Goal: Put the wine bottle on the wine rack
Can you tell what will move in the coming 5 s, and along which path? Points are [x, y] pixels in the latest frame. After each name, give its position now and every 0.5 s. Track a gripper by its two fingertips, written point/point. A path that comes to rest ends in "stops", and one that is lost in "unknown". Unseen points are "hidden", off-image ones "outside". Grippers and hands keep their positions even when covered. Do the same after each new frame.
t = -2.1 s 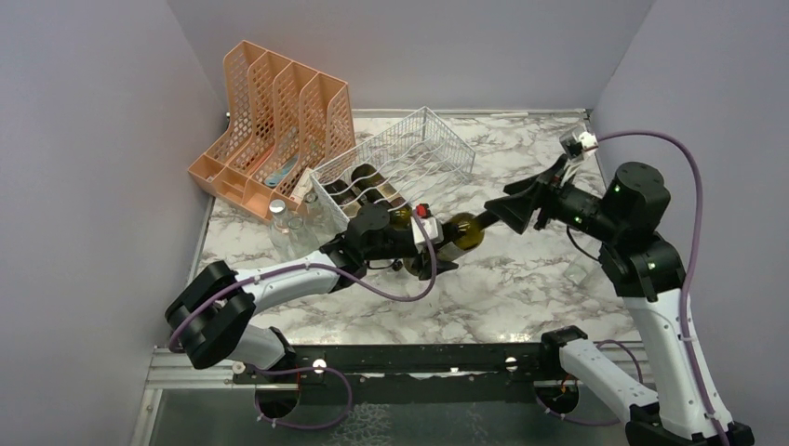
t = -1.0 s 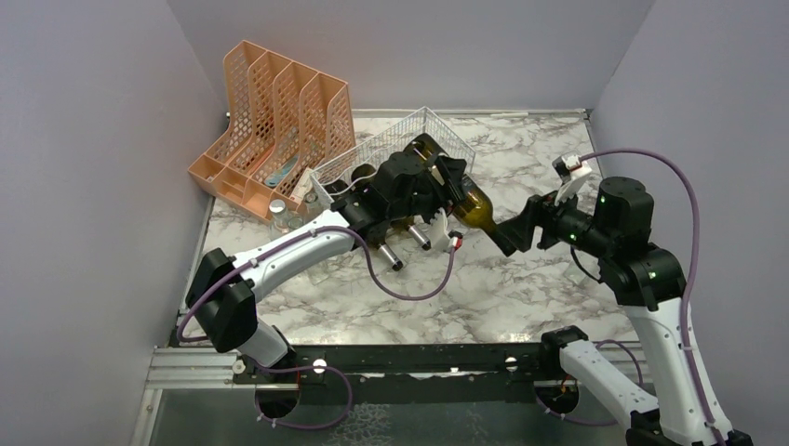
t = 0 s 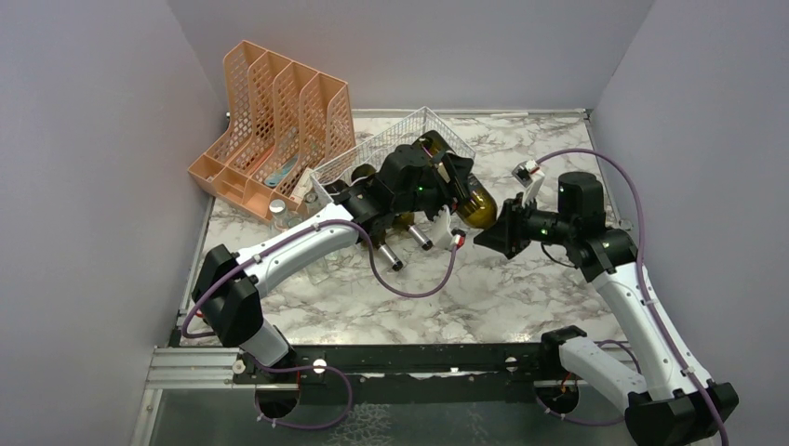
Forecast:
dark green wine bottle: [460, 187] [474, 179] [494, 185] [486, 217] [469, 219] [450, 219] [434, 211] [426, 201] [421, 193] [417, 186] [415, 184]
robot's left gripper: [473, 164]/[455, 184] [478, 157]/[459, 182] [466, 133]/[467, 173] [432, 128]/[466, 158] [413, 140]/[450, 166] [401, 140]/[439, 166] [399, 143]/[437, 169] [396, 143]/[434, 169] [395, 145]/[432, 171] [393, 147]/[431, 173] [382, 151]/[420, 177]
robot's right gripper: [476, 237]/[482, 234] [486, 227]/[494, 225] [495, 236]/[504, 236] [486, 261]/[495, 262] [471, 258]/[478, 259] [457, 265]/[463, 264] [445, 251]/[452, 250] [431, 230]/[438, 229] [424, 219]/[431, 217] [421, 208]/[440, 203] [450, 178]/[475, 175]

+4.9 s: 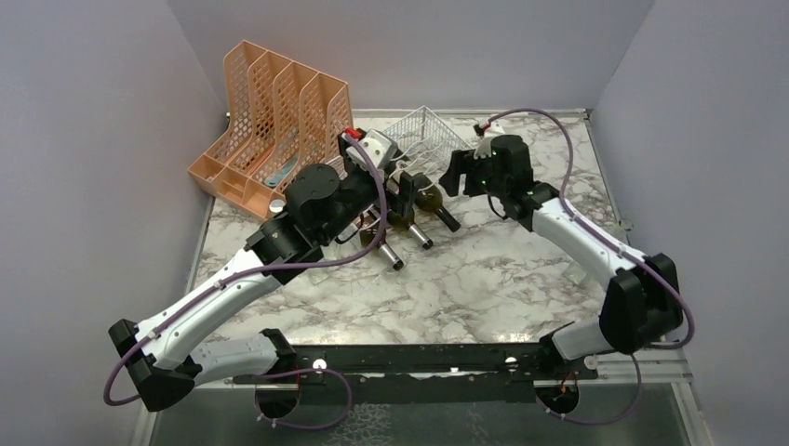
clear glass bottle: [588, 265] [588, 265] [588, 265] [588, 265] [588, 265] [578, 253] [537, 238] [515, 244] [502, 248] [501, 241] [503, 231]
robot's left gripper: [385, 149]/[424, 175] [367, 167]/[405, 193] [373, 175]/[409, 202] [375, 178]/[410, 205] [378, 179]/[413, 206] [381, 180]/[416, 206] [413, 195]/[441, 222] [457, 232]/[476, 262] [475, 251]/[490, 279] [481, 253]/[492, 275] [480, 234]/[486, 260]
robot's right gripper: [441, 181]/[465, 176] [523, 164]/[557, 170] [581, 166]/[625, 181] [615, 187]/[650, 212] [613, 209]/[633, 228] [608, 208]/[618, 216] [557, 197]/[567, 202] [526, 206]/[535, 209] [516, 212]/[524, 214] [513, 211]/[520, 213] [515, 202]/[536, 202]

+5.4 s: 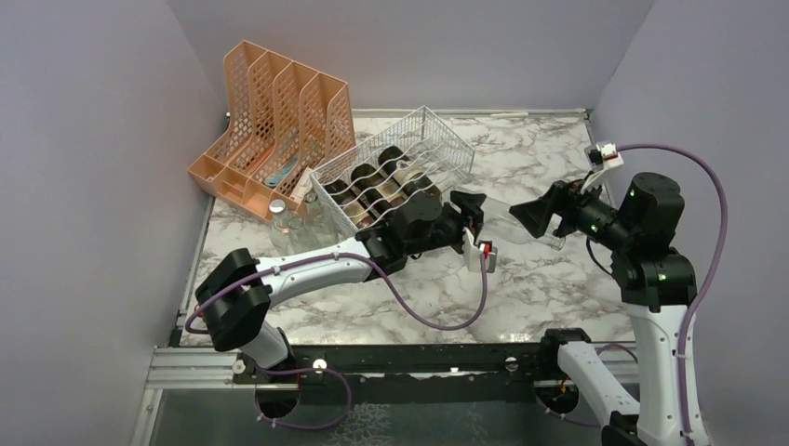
clear glass bottle: [505, 222] [490, 211] [484, 205] [490, 200] [489, 198] [481, 201] [471, 201] [458, 194] [444, 179] [437, 167] [435, 163]
robot's left gripper: [485, 197]/[482, 221] [482, 191]/[472, 210] [484, 188]/[474, 207] [483, 188]/[473, 208] [485, 170]/[476, 203] [460, 124]/[481, 167] [439, 128]/[474, 165] [409, 142]/[448, 173] [400, 156]/[438, 186] [397, 162]/[434, 192] [397, 164]/[434, 195]
robot's right gripper: [512, 207]/[536, 199] [500, 227]/[522, 215] [487, 235]/[507, 222] [489, 233]/[505, 222] [499, 217]/[519, 212] [489, 229]/[509, 229] [477, 224]/[496, 224] [462, 210]/[479, 210] [446, 198]/[460, 197] [439, 187]/[452, 187] [436, 184]/[449, 186]

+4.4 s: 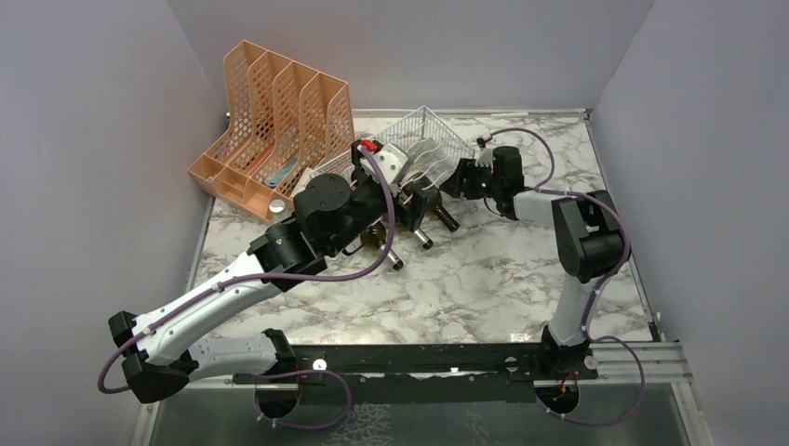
robot's left gripper: [398, 159]/[435, 189] [397, 164]/[434, 195] [396, 165]/[433, 195] [394, 167]/[431, 197] [388, 169]/[425, 199] [386, 171]/[423, 200] [384, 170]/[422, 199] [361, 163]/[403, 189] [295, 150]/[346, 166] [265, 153]/[318, 164] [244, 159]/[298, 165]
robot's right gripper: [440, 188]/[454, 187] [437, 184]/[450, 186] [435, 181]/[452, 186] [443, 175]/[464, 180] [462, 190]/[486, 195] [469, 206]/[479, 208] [461, 197]/[470, 199] [465, 186]/[482, 188] [401, 220]/[415, 209] [318, 243]/[333, 221] [290, 242]/[305, 220]

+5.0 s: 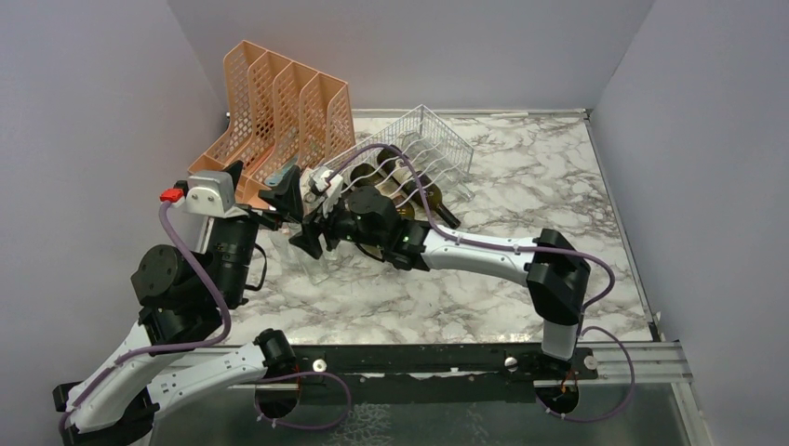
clear glass bottle: [309, 253] [308, 261] [346, 271] [394, 253] [418, 244] [422, 244] [425, 245] [432, 254] [419, 246] [404, 238] [401, 239]
robot's left gripper: [244, 159]/[298, 165] [239, 160]/[294, 165] [250, 164]/[303, 169] [336, 197]/[375, 223] [400, 229]/[420, 269] [419, 233]/[434, 264] [418, 232]/[428, 258] [416, 238]/[419, 264] [410, 222]/[409, 243] [404, 226]/[402, 242] [402, 226]/[399, 242]
robot's right gripper: [289, 241]/[305, 220] [289, 234]/[295, 225] [330, 243]/[336, 233] [395, 227]/[403, 218] [427, 214]/[436, 206] [432, 220]/[440, 211] [441, 227]/[460, 208] [465, 226]/[486, 204] [434, 255]/[459, 234] [408, 273]/[432, 256] [405, 271]/[425, 258]

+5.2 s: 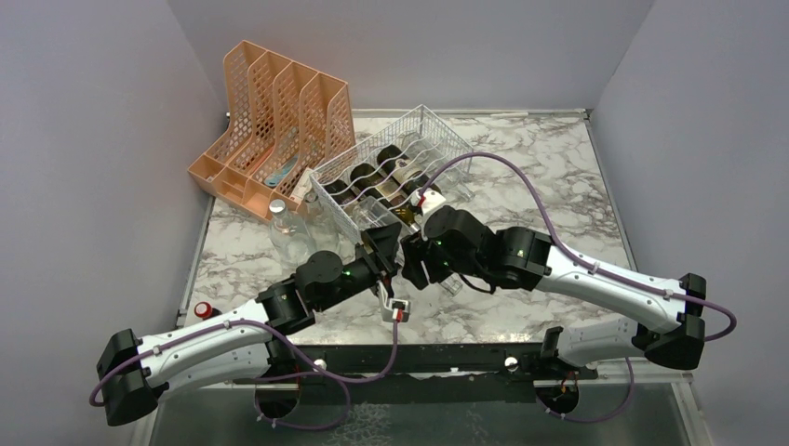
clear glass bottle: [401, 239] [412, 192] [439, 144] [437, 135] [435, 140] [437, 143] [440, 146] stops
robot's left gripper: [402, 225]/[399, 242] [398, 217]/[399, 245] [383, 163]/[415, 200] [359, 152]/[399, 176] [354, 155]/[394, 176] [353, 158]/[393, 179] [354, 160]/[394, 181] [354, 159]/[394, 180] [339, 148]/[382, 169] [303, 140]/[353, 157] [296, 141]/[346, 157]
robot's right gripper: [405, 270]/[425, 257] [422, 231]/[444, 221] [439, 170]/[460, 164] [434, 157]/[452, 152] [433, 163]/[451, 156] [436, 166]/[453, 159] [437, 165]/[457, 155] [437, 159]/[464, 146] [406, 179]/[424, 163] [334, 215]/[347, 193] [307, 216]/[316, 193]

